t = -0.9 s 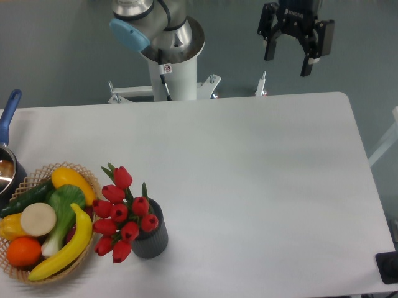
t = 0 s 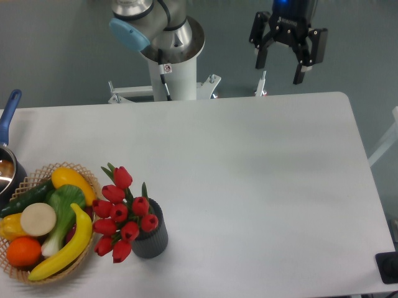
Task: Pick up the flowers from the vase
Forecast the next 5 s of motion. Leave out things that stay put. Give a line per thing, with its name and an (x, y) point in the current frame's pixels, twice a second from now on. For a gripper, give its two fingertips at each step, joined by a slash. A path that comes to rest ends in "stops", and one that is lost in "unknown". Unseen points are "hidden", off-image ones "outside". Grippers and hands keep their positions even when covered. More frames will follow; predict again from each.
gripper: (293, 83)/(258, 69) (283, 93)/(243, 81) (282, 98)/(239, 87) (260, 122)/(220, 108) (225, 158)/(191, 137) (200, 182)/(169, 155) (195, 194)/(165, 166) (179, 207)/(152, 177) (167, 213)/(142, 183) (162, 223)/(137, 192) (157, 227)/(132, 196)

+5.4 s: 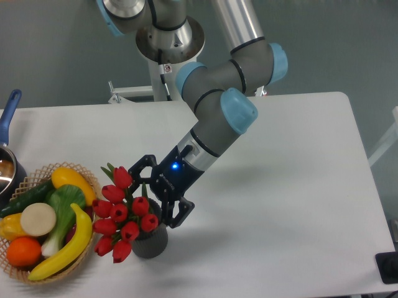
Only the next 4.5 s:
red tulip bouquet: (123, 215) (122, 214) (120, 213) (113, 210) (111, 214) (115, 208) (117, 196) (129, 184) (147, 174) (170, 163)
gripper: (152, 229)/(128, 197) (146, 230)/(123, 198) (140, 227)/(118, 195) (134, 225)/(118, 203) (131, 222)/(121, 208) (134, 221)/(123, 207) (138, 209)/(125, 194) (131, 202)/(117, 186) (137, 195)/(120, 178) (180, 188)/(161, 171)

